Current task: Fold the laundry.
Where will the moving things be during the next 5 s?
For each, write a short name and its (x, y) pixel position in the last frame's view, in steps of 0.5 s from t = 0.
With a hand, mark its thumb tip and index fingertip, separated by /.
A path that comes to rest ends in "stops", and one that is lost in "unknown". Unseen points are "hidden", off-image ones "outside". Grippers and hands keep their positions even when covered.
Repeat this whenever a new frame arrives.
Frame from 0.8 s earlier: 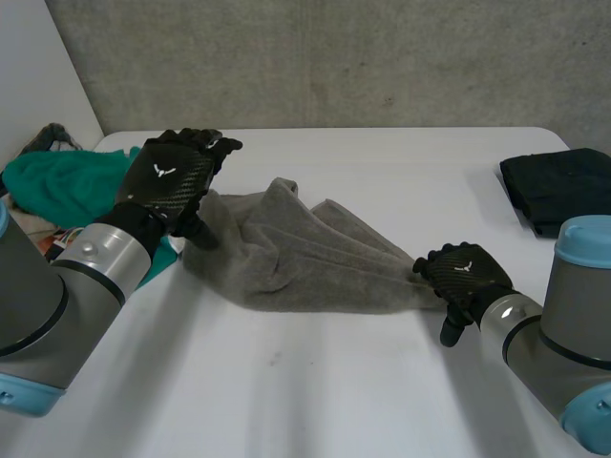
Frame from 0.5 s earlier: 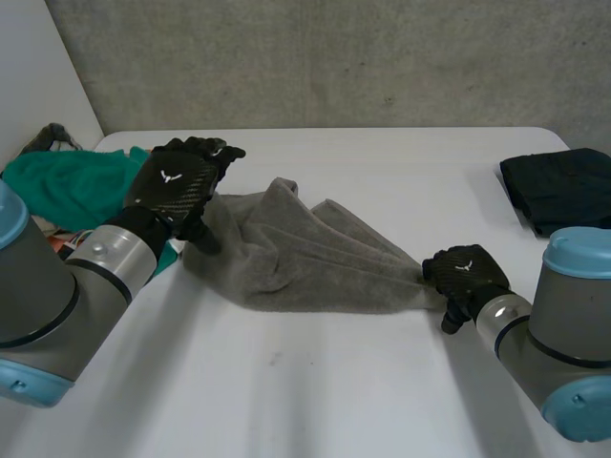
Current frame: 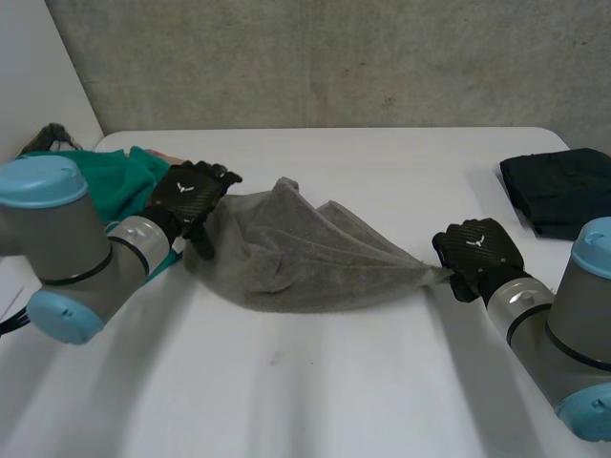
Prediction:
gray towel: (298, 254) (293, 258) (289, 263) (299, 241) (329, 181) (353, 123) (349, 68) (339, 149) (329, 241) stops
left robot hand: (208, 256)/(240, 179) (230, 247)/(267, 177) (253, 239)/(294, 174) (241, 192)/(279, 141) (177, 89)/(201, 63) (126, 6)/(138, 0) outside outside (215, 307)/(254, 237) (236, 279)/(280, 239) (236, 282)/(274, 248)
right robot hand: (460, 295)/(447, 270) (464, 295)/(450, 273) (468, 296)/(453, 277) (493, 253)/(477, 236) (550, 148)/(531, 130) (596, 63)/(574, 46) outside outside (499, 253)/(483, 240) (489, 265)/(474, 253) (491, 269)/(475, 257)

